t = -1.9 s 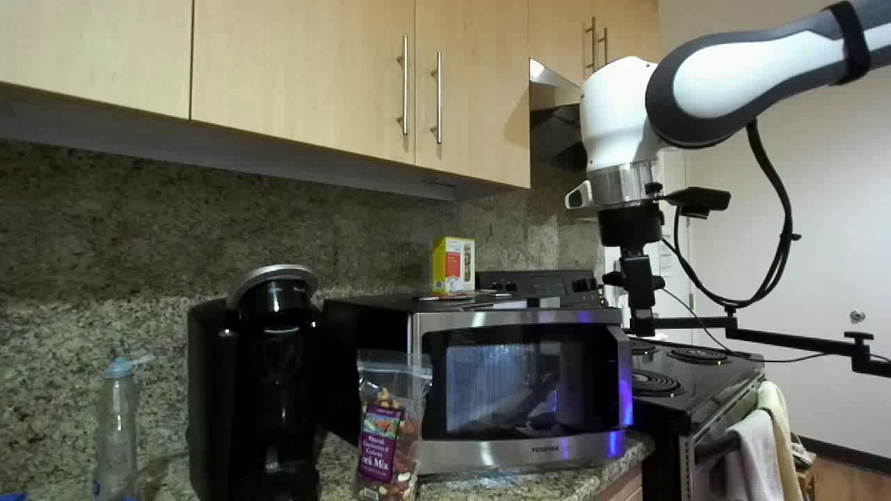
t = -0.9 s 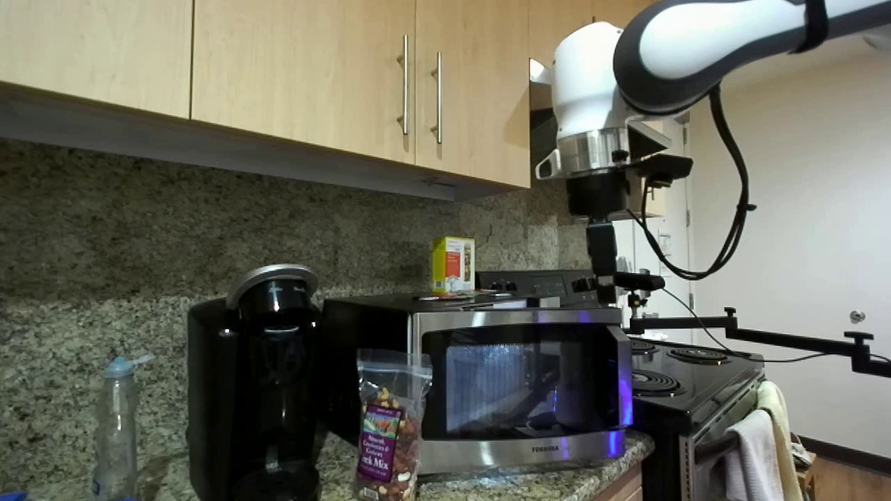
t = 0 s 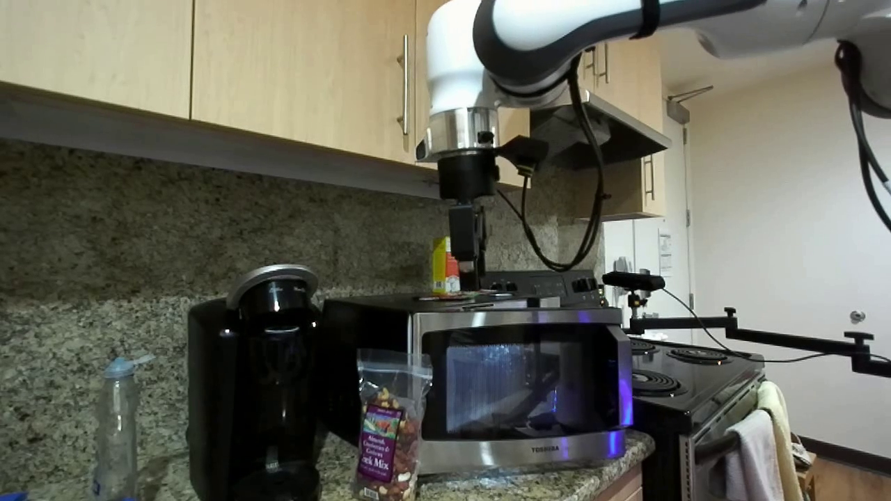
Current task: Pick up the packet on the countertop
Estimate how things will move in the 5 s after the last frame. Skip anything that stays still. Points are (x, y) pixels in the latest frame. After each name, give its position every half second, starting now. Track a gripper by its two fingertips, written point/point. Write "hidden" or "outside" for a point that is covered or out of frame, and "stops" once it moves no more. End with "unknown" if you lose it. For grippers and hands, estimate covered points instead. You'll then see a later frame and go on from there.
gripper: (479, 277)/(470, 290) (471, 279)/(459, 291) (436, 311)/(425, 326) (411, 346)/(394, 359) (413, 358)/(388, 366) (428, 363)/(395, 374) (434, 363)/(398, 374) (455, 355)/(407, 363) (443, 365)/(389, 372) (440, 374)/(385, 382) (442, 377)/(398, 388)

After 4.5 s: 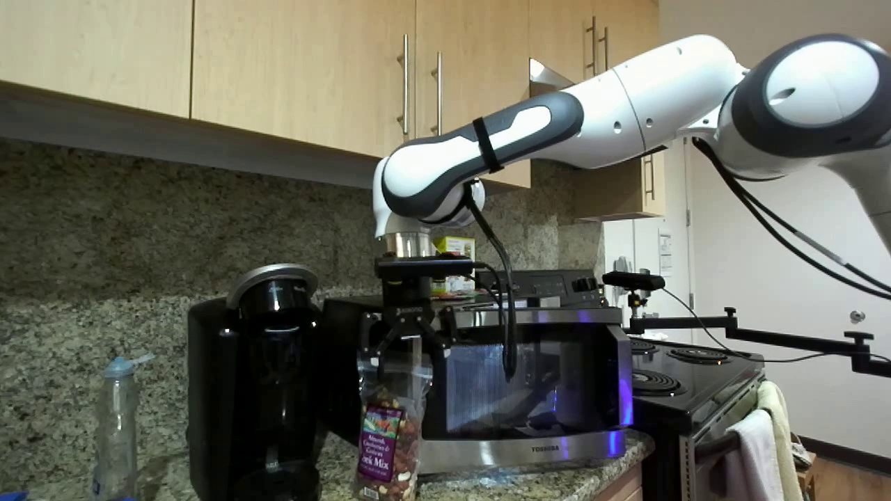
steel and glass microwave door: (521, 391) (510, 387) (499, 383) (489, 380) (493, 382) (497, 384) (497, 384) (494, 383) stops
gripper: (440, 375)/(385, 383) (442, 377)/(399, 388) (423, 385)/(406, 390) (412, 390)/(407, 391) (394, 377)/(389, 379) (404, 381)/(399, 383) (417, 394)/(402, 401) (425, 385)/(386, 402) (426, 375)/(379, 394) (417, 377)/(370, 396) (405, 387)/(367, 402)

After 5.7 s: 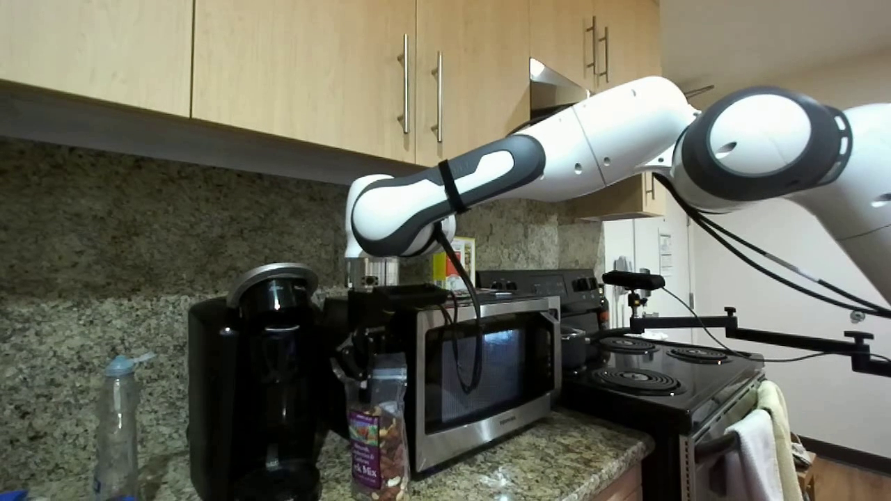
clear trail mix packet with purple label: (374, 431) (374, 430) (393, 430) stops
gripper: (373, 400)/(367, 403) (375, 389)/(371, 390) (399, 332)/(395, 333) (422, 343)/(412, 346) (423, 400)/(378, 406) (427, 400)/(368, 406) (418, 468)/(351, 465) outside/(372, 486) (439, 462)/(386, 444) (437, 453)/(385, 437) (423, 435)/(373, 425)

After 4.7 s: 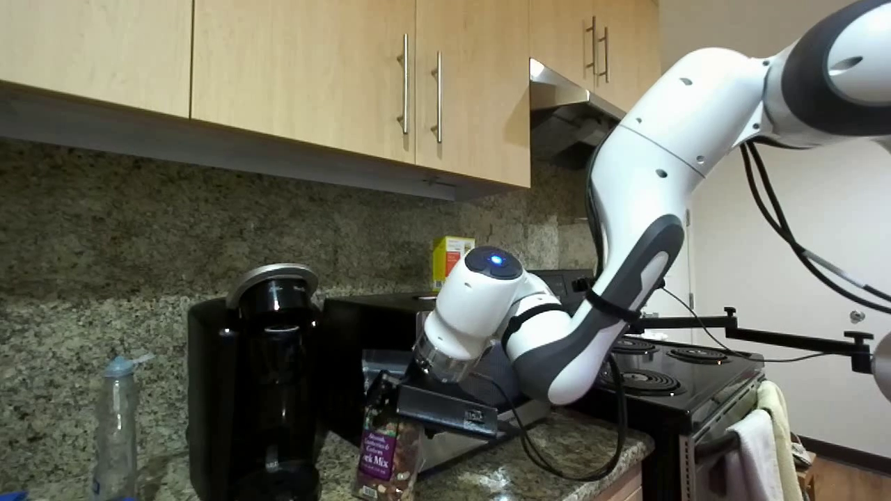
clear trail mix packet with purple label: (390, 430) (390, 430) (376, 434) (316, 462) (283, 486) stops
steel and glass microwave door: (487, 379) (491, 381) (517, 391) (533, 404) (536, 408) (534, 405) stops
gripper: (428, 434)/(378, 422) (422, 436)/(375, 426) (416, 440)/(370, 428) (355, 463)/(302, 448) (360, 479)/(305, 470) outside/(310, 497) outside outside (489, 494)/outside (551, 398)/(506, 413) (554, 398)/(510, 413)

